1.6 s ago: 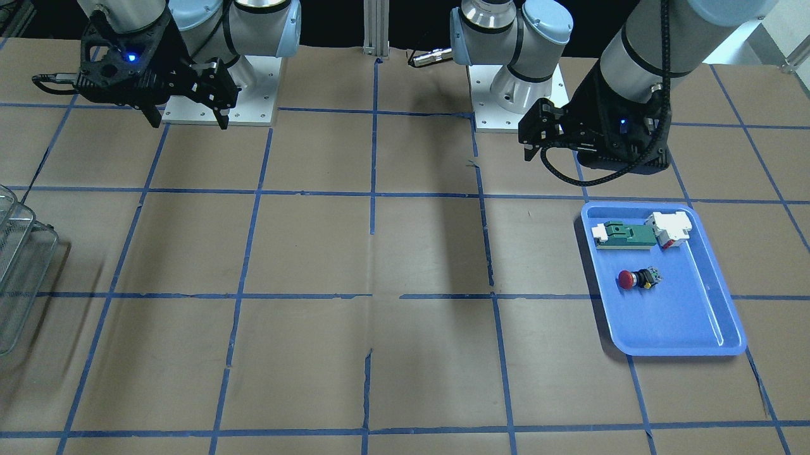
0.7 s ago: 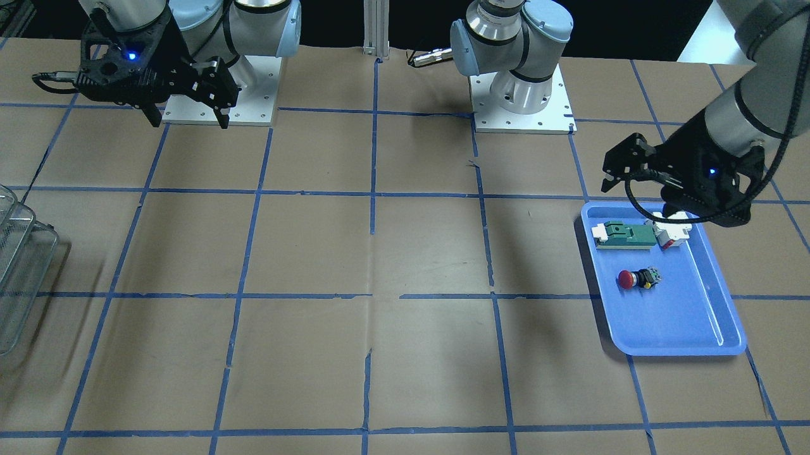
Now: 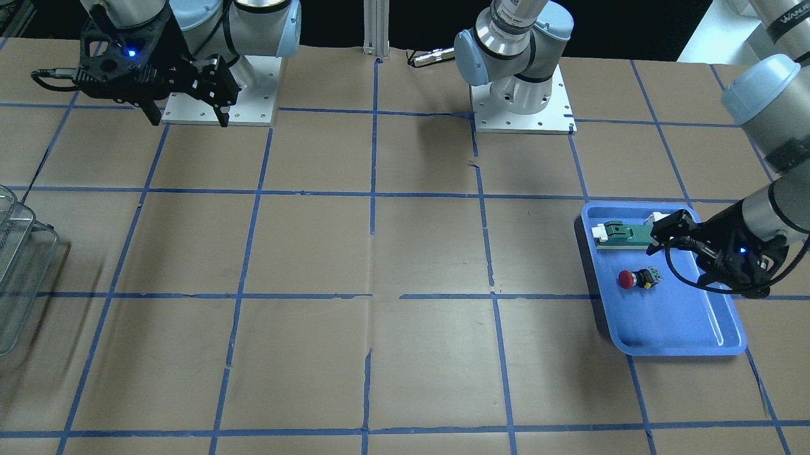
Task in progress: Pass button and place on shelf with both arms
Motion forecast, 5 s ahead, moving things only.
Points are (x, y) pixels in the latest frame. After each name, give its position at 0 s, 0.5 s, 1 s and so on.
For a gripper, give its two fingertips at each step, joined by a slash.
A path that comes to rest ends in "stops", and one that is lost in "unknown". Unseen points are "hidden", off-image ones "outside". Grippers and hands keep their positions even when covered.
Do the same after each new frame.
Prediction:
red-capped push button: (639, 278) (639, 278) (639, 278) (639, 278) (639, 279) (637, 282) (592, 280) (508, 258) (420, 215) (332, 173) (301, 158)
robot's left gripper: (695, 281)/(649, 252) (699, 290)/(663, 252) (684, 294)/(660, 253) (664, 293)/(644, 254) (655, 294)/(638, 259) (650, 288)/(642, 271) (615, 295)/(607, 275) (505, 276)/(504, 253) (391, 231)/(395, 208) (326, 190)/(334, 168) (305, 177)/(315, 156)
robot's right gripper: (222, 122)/(160, 120) (233, 120)/(172, 124) (237, 107)/(176, 126) (248, 92)/(197, 126) (255, 117)/(223, 157) (257, 120)/(228, 160) (268, 119)/(241, 161) (261, 127)/(238, 171) (253, 137)/(231, 183) (262, 148)/(241, 197) (273, 137)/(251, 188)

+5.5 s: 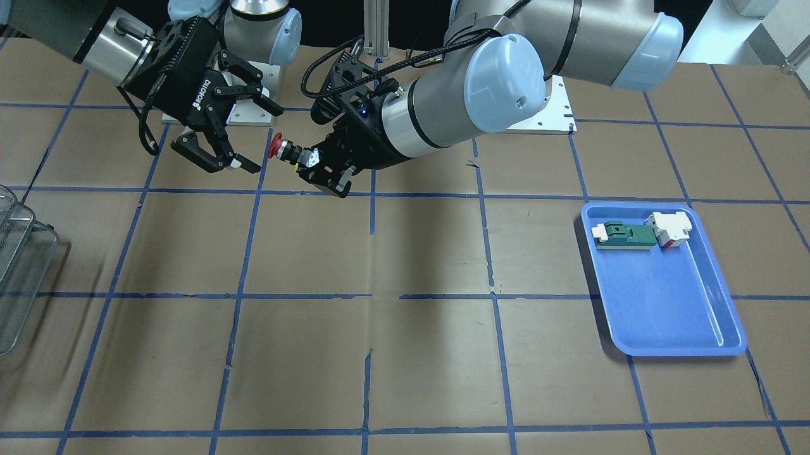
red-capped push button: (294, 153) (291, 151) (289, 147) (287, 143) (288, 136) (289, 129) stops
robot's left gripper: (304, 176)/(313, 154) (303, 174)/(312, 153) (301, 171)/(310, 149) (298, 167)/(307, 145) (298, 162)/(308, 140) (299, 154)/(308, 132) stops
robot's right gripper: (280, 116)/(259, 168) (287, 109)/(266, 162) (293, 112)/(272, 166) (303, 108)/(284, 162) (302, 108)/(282, 161) (295, 108)/(274, 160) (295, 105)/(274, 158) (297, 116)/(283, 152) (296, 124)/(287, 147) stops

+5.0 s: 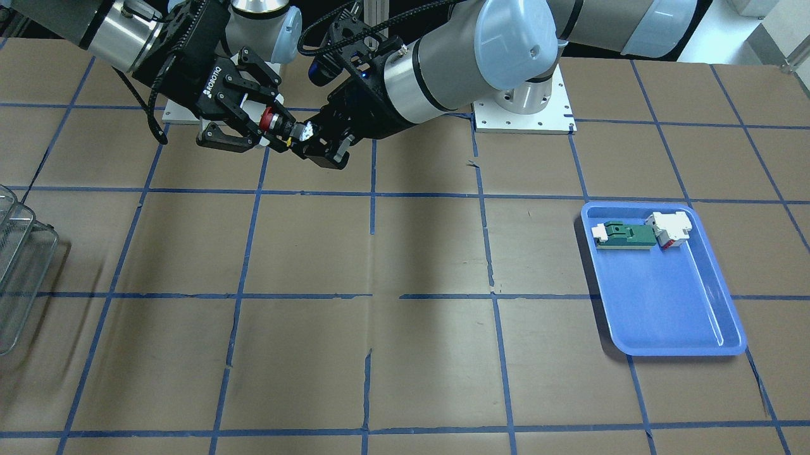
red-capped push button: (287, 128) (289, 128) (262, 138) (208, 155) hidden hidden hidden hidden hidden hidden hidden
robot's left gripper: (296, 151)/(306, 129) (299, 153)/(309, 128) (331, 173)/(343, 121) (405, 200)/(391, 145) (466, 213)/(436, 162) (522, 216)/(475, 174) (556, 172)/(496, 159) (557, 155)/(496, 147) stops
robot's right gripper: (294, 126)/(286, 148) (294, 126)/(286, 148) (286, 130)/(277, 152) (163, 164)/(144, 184) outside outside outside outside outside outside (114, 168)/(51, 160)

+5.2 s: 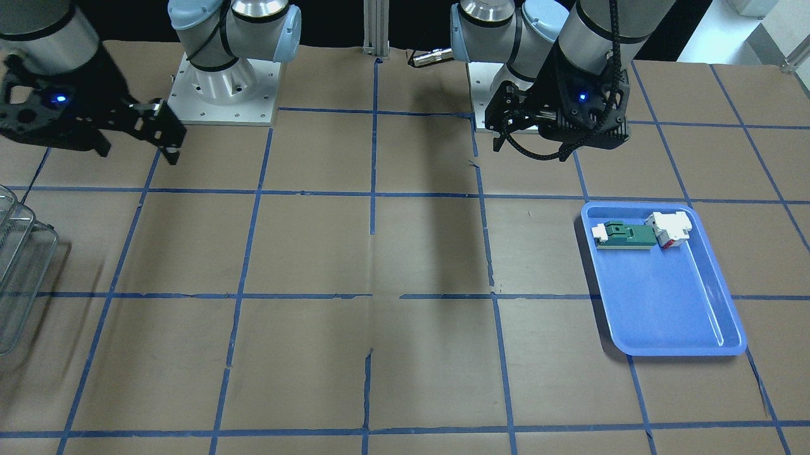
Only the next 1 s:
robot's right gripper: (169, 158)/(106, 150) (225, 107)/(163, 101) (228, 100)/(166, 98)

